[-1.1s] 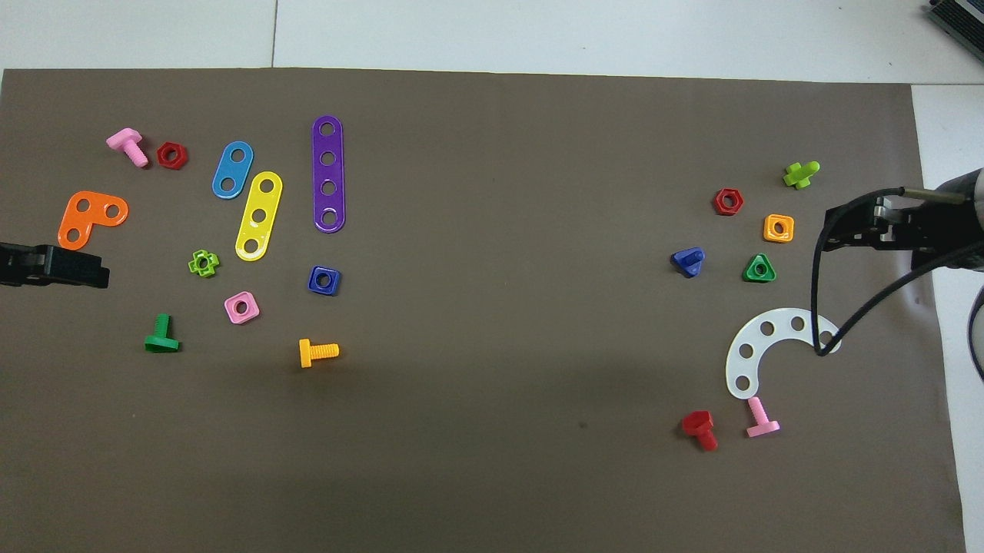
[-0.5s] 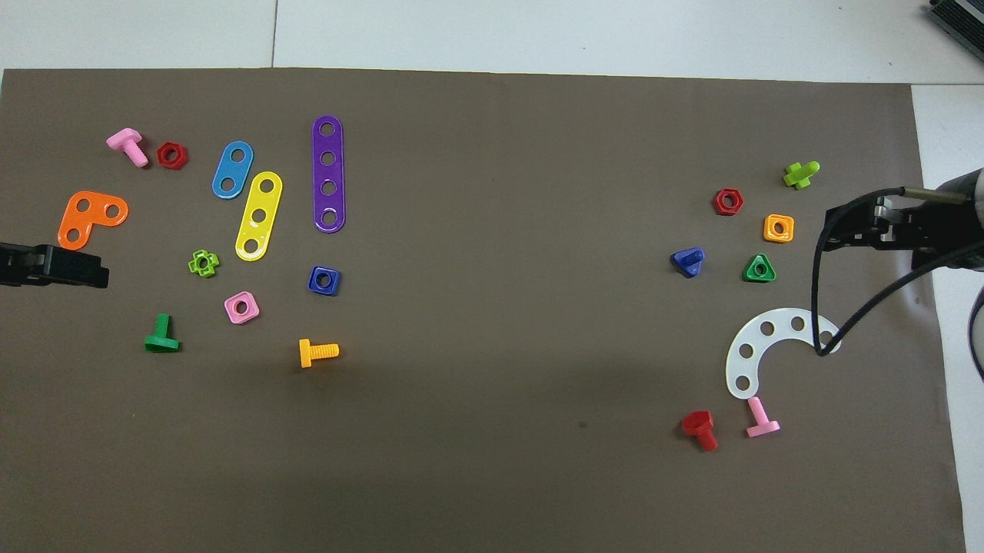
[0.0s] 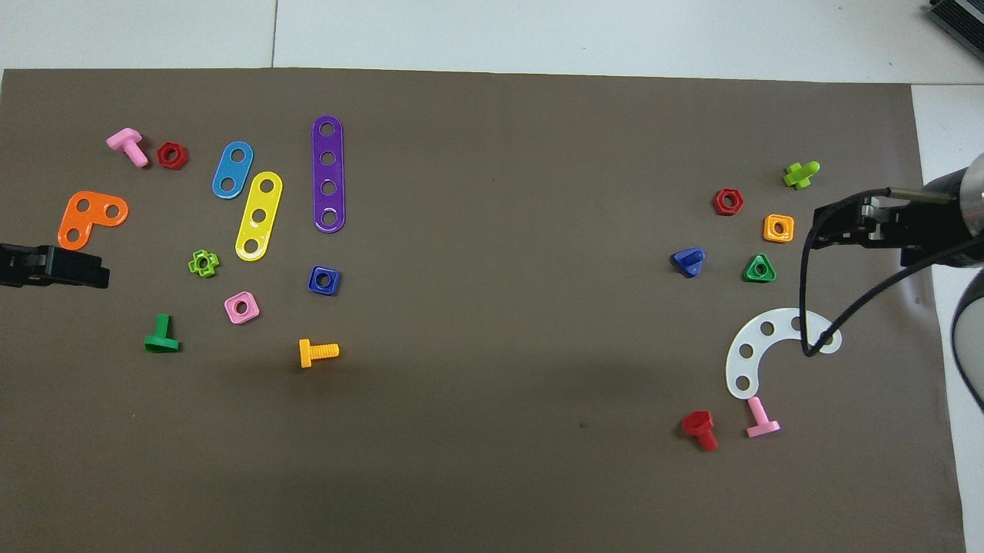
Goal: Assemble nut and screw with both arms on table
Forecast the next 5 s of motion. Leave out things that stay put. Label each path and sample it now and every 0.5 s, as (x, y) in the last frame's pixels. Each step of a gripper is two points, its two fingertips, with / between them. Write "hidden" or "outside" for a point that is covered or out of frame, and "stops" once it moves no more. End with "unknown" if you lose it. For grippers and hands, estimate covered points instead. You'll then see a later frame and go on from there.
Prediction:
blue square nut: (324, 281) (324, 281) (324, 281) (324, 281) (324, 281) (321, 279) (333, 275) (361, 268) (390, 271) (429, 278) (474, 284)
blue triangle-head screw: (687, 263) (687, 263) (687, 263) (687, 263) (687, 263) (685, 262) (684, 261) hidden hidden hidden (510, 327)
robot's left gripper: (102, 280)/(21, 280) (160, 285)/(86, 280) (283, 273)/(233, 263) (337, 281)/(293, 269) (343, 284)/(306, 272) (335, 280)/(311, 272) (349, 263)/(321, 262) (367, 257)/(338, 258) (413, 267)/(384, 271) (426, 263)/(397, 268) (485, 280)/(457, 287)
robot's right gripper: (899, 251)/(814, 235) (836, 234)/(764, 222) (773, 240)/(713, 233) (740, 245)/(687, 241) (710, 250)/(675, 249) (697, 250)/(686, 250) (634, 255)/(624, 253) (552, 290)/(541, 288) (525, 311)/(514, 309) (542, 314)/(503, 308) (629, 273)/(573, 257)

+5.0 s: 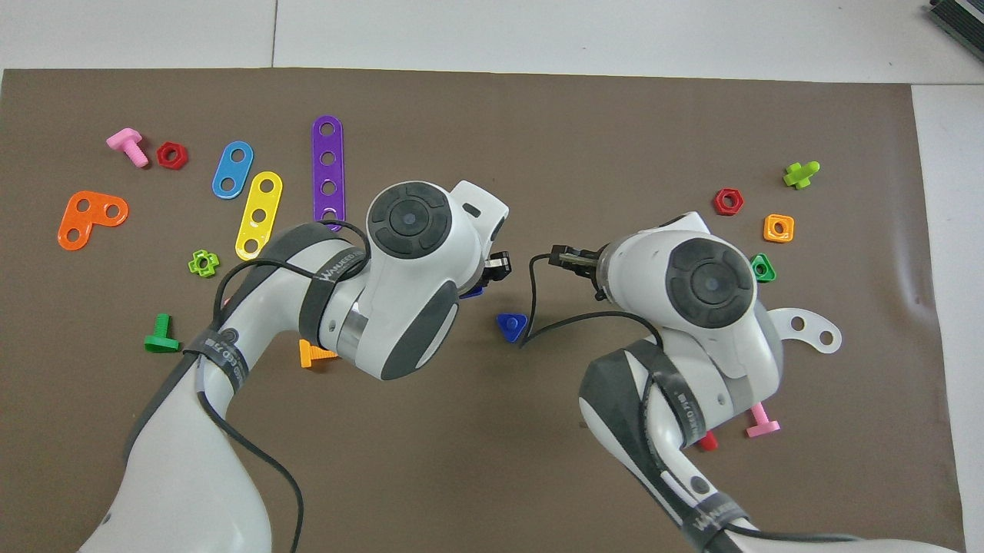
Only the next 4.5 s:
blue square nut: (474, 284) hidden hidden hidden hidden hidden hidden (509, 333) stops
robot's left gripper: (485, 280)/(457, 287) (518, 306)/(491, 311) (527, 314)/(499, 318) (520, 307)/(493, 312) (520, 306)/(492, 312) (524, 327)/(497, 332) (527, 323)/(491, 330) (481, 255)/(421, 275) (258, 235)/(183, 250) (115, 239)/(28, 246)
robot's right gripper: (629, 273)/(573, 257) (782, 247)/(714, 230) (868, 233)/(791, 213) (884, 246)/(804, 224) (886, 260)/(804, 242) stops

